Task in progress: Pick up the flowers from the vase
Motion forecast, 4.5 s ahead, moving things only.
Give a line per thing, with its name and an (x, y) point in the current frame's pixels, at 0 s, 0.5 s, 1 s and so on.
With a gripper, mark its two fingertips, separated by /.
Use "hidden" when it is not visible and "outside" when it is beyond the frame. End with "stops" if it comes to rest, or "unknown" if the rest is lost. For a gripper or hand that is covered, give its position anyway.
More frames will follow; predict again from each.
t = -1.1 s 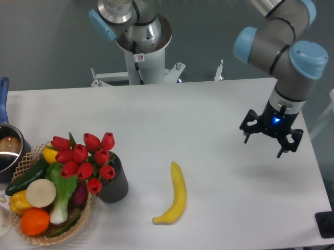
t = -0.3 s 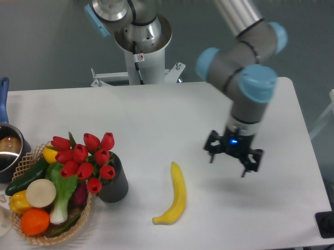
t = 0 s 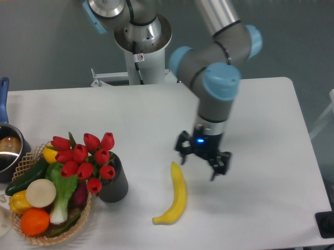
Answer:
bouquet of red tulips: (87, 162) (87, 162) (87, 162) (88, 163) (90, 163) (95, 164) (89, 154) (83, 138) (106, 129) (154, 133)
gripper: (213, 176)/(185, 162) (147, 170)/(123, 151) (126, 161)/(103, 140) (119, 170)/(96, 147) (110, 174)/(89, 150) (110, 168)/(110, 168) (102, 160)/(102, 160) (93, 146)/(93, 146) (111, 139)/(111, 139) (161, 133)/(161, 133)

